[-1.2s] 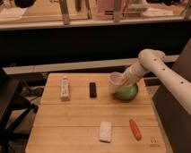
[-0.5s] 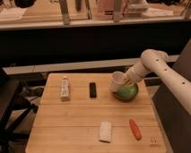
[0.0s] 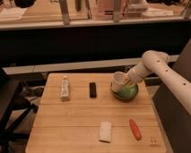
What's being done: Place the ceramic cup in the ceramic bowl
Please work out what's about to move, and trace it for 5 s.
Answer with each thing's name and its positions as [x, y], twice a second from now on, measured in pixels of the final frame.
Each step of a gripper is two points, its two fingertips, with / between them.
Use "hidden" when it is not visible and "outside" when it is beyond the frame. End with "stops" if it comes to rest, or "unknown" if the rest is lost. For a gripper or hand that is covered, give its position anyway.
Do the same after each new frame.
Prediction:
white ceramic cup: [118, 82] [119, 82] [120, 83] [120, 83] [121, 83] [121, 83] [122, 82] [122, 82] [122, 83] [124, 84] [125, 86]
robot's right gripper: [125, 86]/[124, 85] [126, 86]/[125, 85] [127, 87]/[126, 86] [127, 87]/[126, 86] [128, 88]/[126, 85] [129, 88]/[126, 84] [130, 88]/[126, 84] [130, 88]/[126, 83] [132, 89]/[125, 82] [132, 89]/[125, 82] [135, 91]/[124, 79]

